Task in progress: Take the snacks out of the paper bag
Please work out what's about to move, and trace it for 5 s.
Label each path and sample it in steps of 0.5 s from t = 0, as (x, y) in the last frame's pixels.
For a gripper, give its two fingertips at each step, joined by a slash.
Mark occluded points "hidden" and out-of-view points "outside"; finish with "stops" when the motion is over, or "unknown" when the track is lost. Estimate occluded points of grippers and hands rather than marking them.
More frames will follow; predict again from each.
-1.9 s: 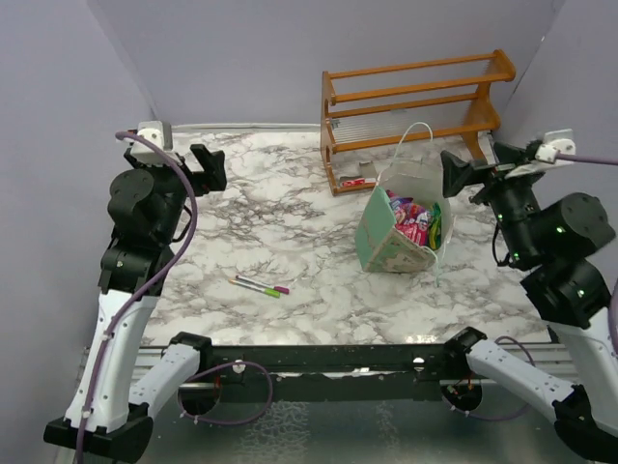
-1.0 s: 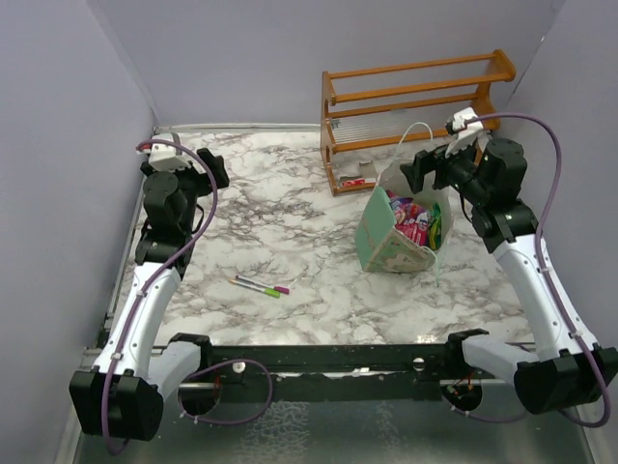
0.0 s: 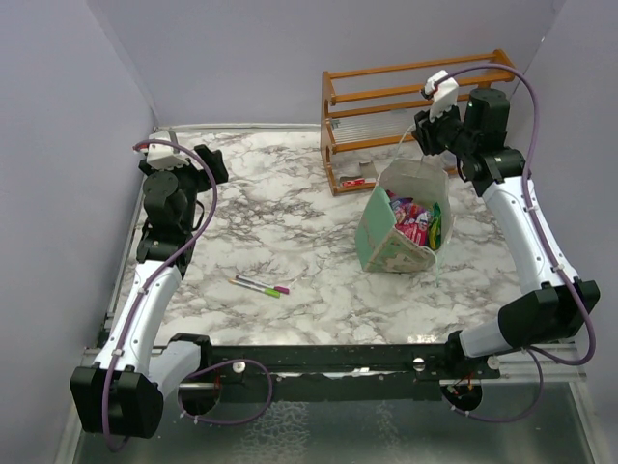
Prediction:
green paper bag: (404, 218) (404, 218) (414, 213) (418, 218) (400, 229) (392, 234) (395, 232) (387, 249) (384, 253) stops
small red snack packet: (411, 233) (411, 233) (408, 231) (411, 241) (381, 244) (362, 236) (366, 232) (359, 256) (355, 261) hidden hidden
purple candy bag: (409, 217) (409, 217) (416, 215) (417, 218) (393, 226) (380, 228) (384, 228) (373, 246) (370, 251) stops
blue candy packet: hidden hidden hidden hidden (373, 215) (371, 208) (378, 205) (359, 230) (356, 234) stops
teal snack bag: hidden hidden (435, 224) (437, 213) (413, 219) (396, 228) (404, 227) (391, 245) stops
green and yellow snack bag: (434, 226) (434, 226) (439, 230) (444, 221) (419, 218) hidden (414, 224) hidden hidden hidden hidden
robot's left gripper: (181, 159)/(218, 150) (182, 159)/(219, 150) (183, 160)/(219, 151) (196, 159)/(231, 152) (279, 207)/(303, 210) (320, 235)/(343, 244) (354, 256)/(371, 267) (341, 249)/(359, 259) (345, 272)/(359, 279) (346, 268)/(358, 272) (344, 269)/(355, 273)
robot's right gripper: (413, 133)/(423, 126) (408, 130)/(410, 129) (454, 124)/(455, 124) (437, 140)/(438, 140) (404, 156)/(405, 155) (394, 171)/(395, 170) (416, 182)/(417, 181) (391, 200)/(391, 200) (380, 205)/(380, 204) stops

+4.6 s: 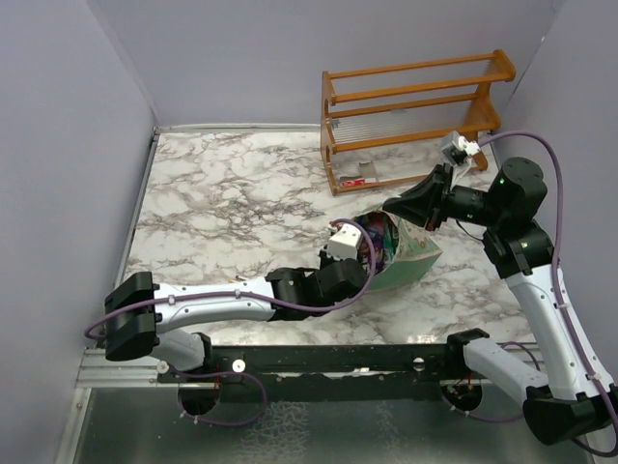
small red snack packet: hidden hidden (346, 248) hidden hidden hidden hidden hidden hidden (222, 190) (222, 190)
robot's left gripper: (346, 270)/(357, 274) (345, 273)/(355, 276) (345, 266)/(346, 266) (299, 237)/(300, 237) (268, 238)/(269, 238) (229, 208)/(230, 208) (224, 190)/(225, 190) (218, 193)/(231, 197) (232, 186)/(259, 186) (283, 262)/(303, 266) (346, 267)/(357, 272)

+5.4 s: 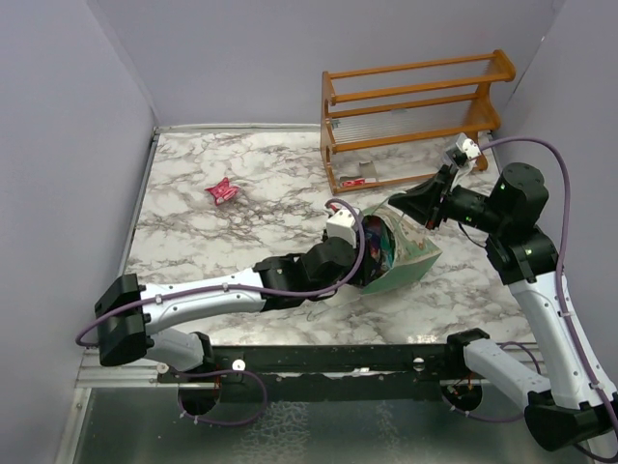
green paper bag: (380, 254) (380, 254) (380, 254) (381, 258) (381, 268) (387, 251) (416, 224) (402, 242) (395, 247) stops
purple candy bag: (367, 253) hidden (365, 255) (360, 265) (353, 275) (386, 256) (368, 196) (313, 193) (297, 205) (288, 208) (242, 208)
blue candy packet: hidden hidden hidden hidden (365, 288) hidden (415, 210) (377, 236) (364, 264) (369, 271) (370, 270)
teal snack bag: (385, 249) (385, 249) (384, 249) (380, 253) (375, 262) (375, 265) (413, 220) (393, 232) (381, 248) stops
green and yellow snack bag: hidden hidden hidden (388, 251) (390, 258) hidden hidden hidden (396, 249) (403, 250) (404, 248)
robot's left gripper: (357, 256)/(375, 262) (363, 262)/(382, 268) (361, 261)/(363, 262) (359, 263)/(361, 264) (351, 269)/(353, 270) (389, 274)/(390, 276) (372, 194)/(374, 195) (309, 196)/(311, 197) (296, 205)/(298, 206) (286, 206)/(288, 206) (237, 203)/(239, 203)
robot's right gripper: (390, 199)/(391, 198) (390, 199)/(391, 198) (391, 200)/(392, 199) (392, 200)/(392, 199) (394, 196)/(394, 195) (403, 174)/(403, 173) (445, 141)/(446, 141) (377, 197)/(377, 196) (392, 209)/(393, 208) (414, 198)/(414, 198) (417, 197)/(418, 196)

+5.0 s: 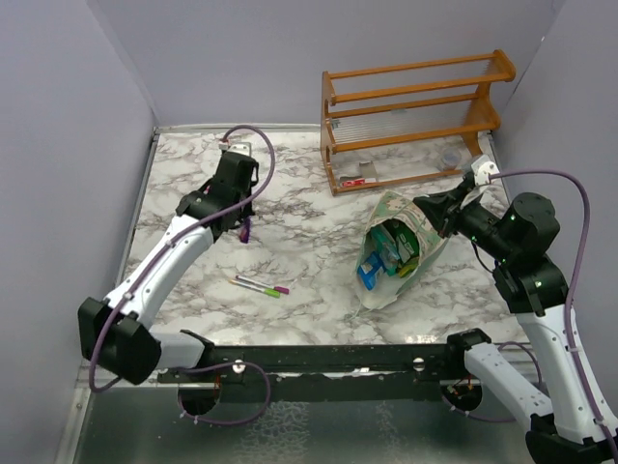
purple candy bag: (241, 208) (191, 176) (190, 186) (191, 203) stops
blue candy packet: (370, 270) (371, 269) (372, 268) (373, 268) (373, 269) (373, 269) (373, 268) (375, 267) (380, 269) (375, 267) (326, 237)
robot's left gripper: (239, 203)/(241, 203) (197, 191)/(199, 191) (185, 196)/(187, 196) (185, 193)/(214, 191) (259, 235)/(285, 233) (332, 272)/(352, 288) (374, 293)/(373, 315) (380, 269)/(371, 289) (378, 270)/(376, 274) (370, 271)/(370, 272) (329, 231)/(330, 232)

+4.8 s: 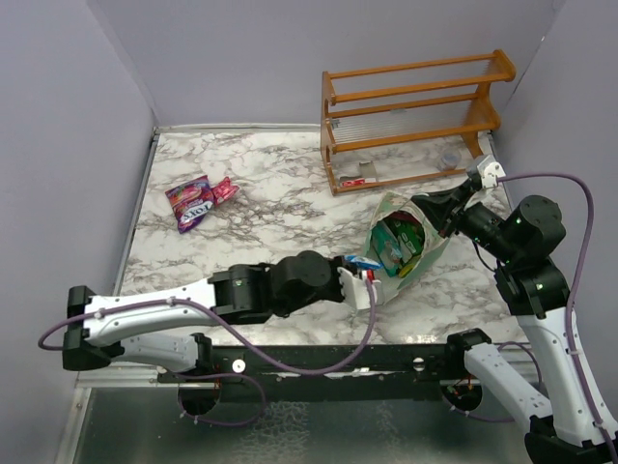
blue candy packet: (362, 262) (269, 197) (212, 159) hidden hidden (213, 248) stops
robot's left gripper: (350, 263)/(351, 264) (275, 170)/(276, 170) (203, 189)/(204, 188) (208, 222)/(209, 221) (200, 256)/(205, 247) (192, 242)/(205, 209) (207, 231)/(224, 203) (315, 223)/(338, 246) (387, 268)/(378, 298) (399, 248)/(384, 273) (405, 246)/(391, 268)

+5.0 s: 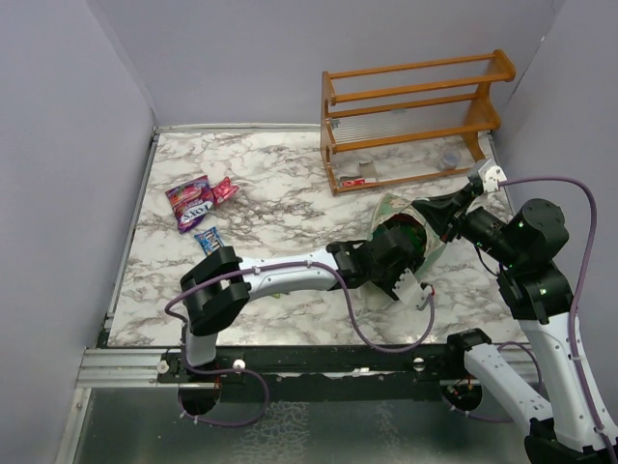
teal snack bag: hidden hidden (389, 251) (368, 230) (305, 183) (230, 159) (251, 200) (254, 213) stops
robot's left gripper: (404, 246)/(391, 267) (392, 259)/(390, 262) (393, 259)/(393, 260) (370, 245)/(370, 247) (278, 142)/(279, 143) (226, 174)/(227, 173) (239, 205)/(240, 204) (221, 211)/(239, 190) (243, 203)/(262, 186) (338, 199)/(358, 228) (383, 224)/(386, 270)
robot's right gripper: (413, 201)/(414, 200) (413, 201)/(414, 200) (414, 199)/(415, 199) (414, 197)/(415, 196) (412, 196)/(413, 195) (412, 197)/(413, 196) (413, 198)/(413, 197) (413, 198)/(414, 197) (414, 188)/(415, 187) (417, 177)/(418, 176) (417, 181)/(418, 181)

